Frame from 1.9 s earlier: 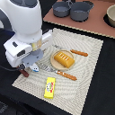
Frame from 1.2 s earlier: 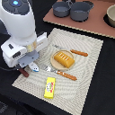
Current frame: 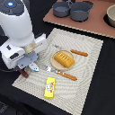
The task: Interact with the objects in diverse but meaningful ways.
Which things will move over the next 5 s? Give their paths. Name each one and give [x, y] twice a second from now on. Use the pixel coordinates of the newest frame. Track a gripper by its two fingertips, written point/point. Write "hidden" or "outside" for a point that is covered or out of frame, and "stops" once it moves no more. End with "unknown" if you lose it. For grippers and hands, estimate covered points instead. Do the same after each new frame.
white and blue toy fish: [33, 66] [33, 66] [32, 67] [29, 60] [27, 54] [30, 43] [33, 39] [41, 27] [50, 13] [55, 3] hidden
brown toy sausage: [22, 72] [22, 71] [16, 75] [17, 74] [18, 73] stops
gripper: [24, 65]/[37, 57] [25, 65]/[34, 59] [27, 64]/[31, 61] [23, 64]/[27, 62] [21, 54]/[25, 52] [26, 39]/[29, 37] [28, 37]/[31, 35] [37, 26]/[39, 24] [46, 11]/[48, 9] [51, 2]/outside outside

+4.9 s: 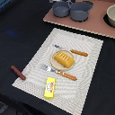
gripper: outside outside outside outside outside outside outside outside [49, 9]/[58, 3] [41, 20]/[51, 12] [32, 33]/[43, 24]

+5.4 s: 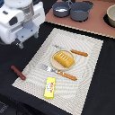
brown toy sausage: [18, 73] [18, 73] [18, 73] [18, 73] [18, 73] [18, 73] [18, 74] [21, 67] [30, 50] [38, 34] [45, 19]
gripper: [23, 44]/[35, 35] [11, 56]/[26, 47] [10, 64]/[26, 54] [12, 70]/[28, 60] [11, 75]/[26, 65] [9, 76]/[21, 69] [13, 74]/[16, 72] [19, 69]/[22, 67] [27, 47]/[30, 45] [35, 27]/[38, 25] [43, 19]/[44, 17]

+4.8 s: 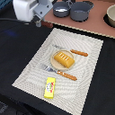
brown toy sausage: [43, 24] [49, 13] hidden hidden hidden hidden [60, 2] [61, 8] stops
gripper: [40, 22]/[42, 20] [46, 13]/[47, 11] [52, 3]/[52, 2] outside outside outside [59, 2]/[59, 0] [60, 2]/outside outside outside outside

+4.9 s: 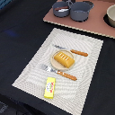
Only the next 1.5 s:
gripper: outside [60, 4]/outside [58, 15]/[65, 6] [58, 18]/[68, 10]

